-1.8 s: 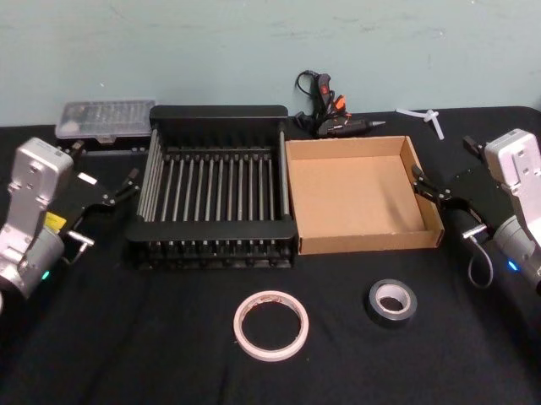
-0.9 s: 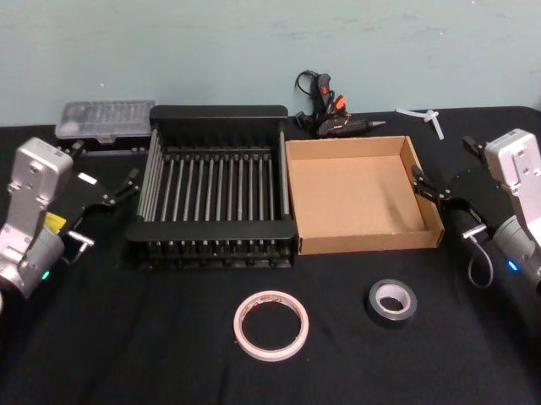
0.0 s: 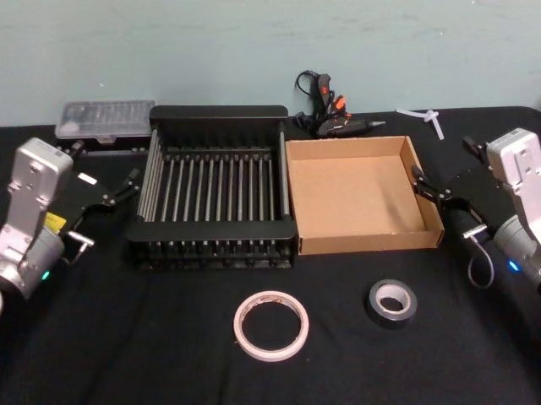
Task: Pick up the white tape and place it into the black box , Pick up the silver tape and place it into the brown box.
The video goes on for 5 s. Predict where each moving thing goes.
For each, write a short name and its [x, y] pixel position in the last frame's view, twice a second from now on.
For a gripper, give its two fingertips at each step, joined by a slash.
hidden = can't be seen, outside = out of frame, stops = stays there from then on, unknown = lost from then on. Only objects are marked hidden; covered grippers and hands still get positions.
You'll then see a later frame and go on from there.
robot's right gripper: [416, 162]/[464, 138] [411, 165]/[459, 142] [402, 188]/[451, 166] [390, 226]/[438, 206] [384, 265]/[431, 247] [389, 282]/[436, 263] [387, 288]/[433, 270] [387, 291]/[434, 273] [387, 291]/[433, 273] [393, 288]/[426, 275] [405, 284]/[416, 280]

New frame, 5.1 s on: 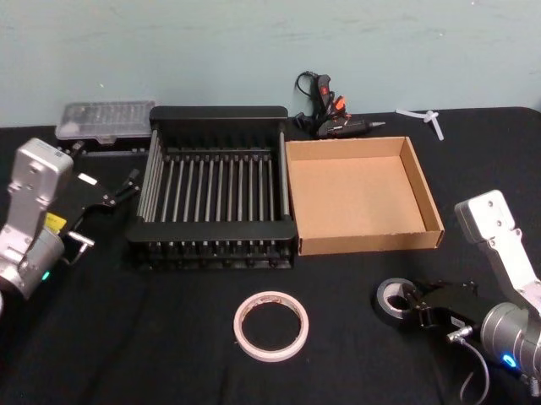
silver tape roll: [398, 302] [396, 298] [394, 256] [392, 213] [389, 178] [379, 167] [371, 161] [369, 172] [376, 178] [382, 184] [385, 183]
robot's right gripper: [407, 284]/[415, 281] [406, 279]/[414, 276] [406, 248]/[414, 244] [406, 198]/[414, 194] [398, 151]/[406, 147] [384, 130]/[392, 126] [378, 143]/[386, 139] [377, 152]/[385, 148] [373, 154]/[388, 145] [362, 159]/[397, 139] [358, 162]/[402, 137]

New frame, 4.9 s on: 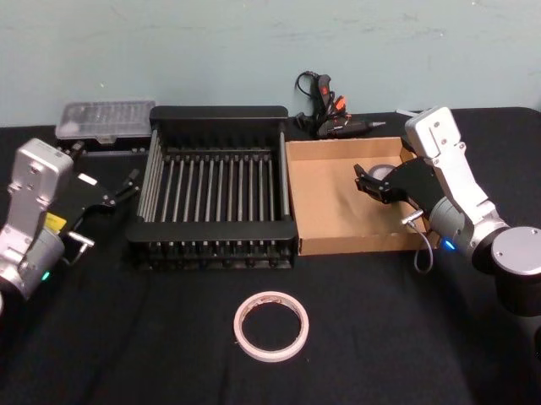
robot's right gripper: [358, 162]/[402, 137] [358, 159]/[403, 133] [347, 187]/[391, 157] [323, 248]/[361, 213] [299, 293]/[334, 254] [285, 315]/[319, 276] [276, 325]/[310, 285] [274, 330]/[309, 291] [277, 326]/[312, 288] [273, 320]/[308, 283] [271, 323]/[306, 286]

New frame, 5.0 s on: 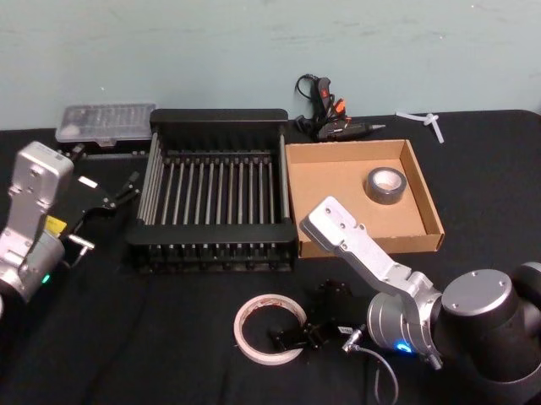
white tape roll: [271, 327] [271, 327] [271, 327] [271, 327] [271, 327] [275, 338] [276, 338] [274, 302] [272, 266] [270, 230] [257, 200]
robot's right gripper: [271, 323]/[306, 286] [272, 324]/[306, 287] [272, 324]/[306, 287] [273, 322]/[304, 288] [281, 313]/[297, 296] [289, 307]/[293, 303] [289, 307]/[293, 303] [286, 284]/[290, 280] [290, 243]/[294, 239] [287, 196]/[291, 192] [276, 148]/[280, 144]

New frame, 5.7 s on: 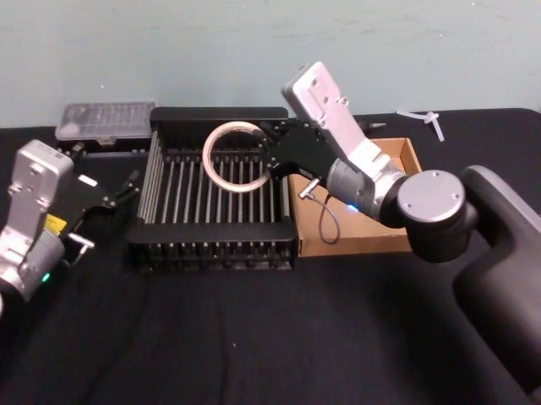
white tape roll: [238, 157] [236, 165] [235, 170] [243, 170] [250, 170] [247, 173] stops
robot's right gripper: [255, 126]/[259, 122] [251, 135]/[255, 131] [251, 139]/[255, 135] [245, 142]/[257, 130] [237, 150]/[265, 121] [233, 154]/[269, 117] [256, 142]/[297, 105] [322, 140]/[368, 107] [368, 170]/[414, 141] [373, 185]/[418, 157] [372, 184]/[417, 156]

